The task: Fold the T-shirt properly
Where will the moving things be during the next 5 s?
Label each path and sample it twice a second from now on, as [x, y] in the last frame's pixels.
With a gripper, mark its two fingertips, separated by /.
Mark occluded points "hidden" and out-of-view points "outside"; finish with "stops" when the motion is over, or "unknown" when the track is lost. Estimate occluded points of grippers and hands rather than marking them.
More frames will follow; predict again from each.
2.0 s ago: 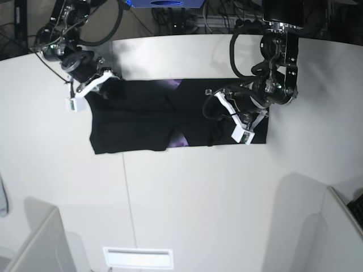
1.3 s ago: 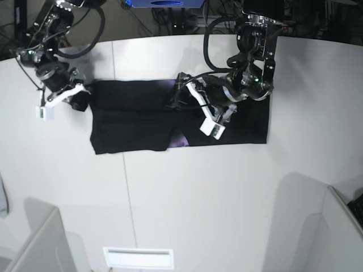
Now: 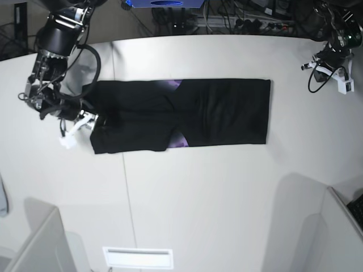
black T-shirt with sun print: [179, 114] [179, 114] [164, 118] [173, 118] [182, 118] [193, 118] [200, 118] [202, 117] stops
robot's left gripper: [317, 82]/[317, 82] [279, 101]/[279, 101] [254, 107]/[254, 106] [234, 109]/[234, 109] [241, 108]/[241, 108] [244, 108]/[244, 108] [246, 105]/[246, 105] [263, 104]/[263, 104] [289, 88]/[288, 88] [301, 84]/[301, 84] [303, 83]/[303, 83]
robot's right gripper: [113, 128]/[100, 122] [113, 124]/[110, 122] [96, 134]/[95, 133] [124, 141]/[122, 141] [148, 143]/[146, 143] [182, 143]/[179, 143] [192, 143]/[189, 142] [206, 138]/[203, 138] [212, 135]/[210, 135] [210, 132]/[207, 132] [222, 127]/[220, 127]

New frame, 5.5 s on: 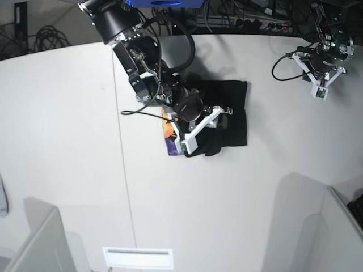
black T-shirt with sun print: [205, 117] [207, 114] [209, 113] [210, 113] [210, 113] [213, 113] [219, 111] [225, 110] [221, 103] [211, 96] [204, 99]
robot's left gripper: [303, 79]/[303, 79] [305, 80]/[305, 80] [315, 80]/[315, 80] [295, 95]/[295, 95] [273, 115]/[246, 108] [249, 122]/[227, 122] [229, 113]/[223, 112] [244, 112]/[241, 112] [243, 112]/[240, 110] [225, 111]/[222, 107] [212, 121]/[211, 116]
robot's right gripper: [222, 131]/[211, 129] [248, 127]/[227, 128] [288, 106]/[268, 117] [178, 150]/[178, 150] [134, 123]/[134, 123] [130, 118]/[130, 118] [128, 114]/[128, 114] [98, 101]/[98, 101] [86, 94]/[86, 94] [86, 91]/[86, 91] [89, 88]/[89, 88]

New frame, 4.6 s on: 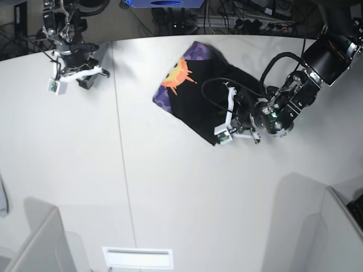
black T-shirt with sun print: [209, 95] [204, 100] [194, 101] [183, 99] [180, 103] [180, 109] [180, 112] stops
robot's left gripper: [223, 113]/[220, 108] [209, 122]/[209, 117] [191, 129]/[191, 124] [176, 122]/[177, 117] [170, 129]/[172, 124] [165, 172]/[168, 142] [263, 156]/[263, 155] [314, 79]/[314, 79] outside outside outside
robot's right gripper: [86, 91]/[86, 91] [90, 88]/[90, 88] [93, 87]/[93, 87] [96, 81]/[96, 81] [96, 79]/[96, 79] [103, 82]/[103, 82] [104, 81]/[104, 81] [105, 58]/[105, 58] outside outside outside

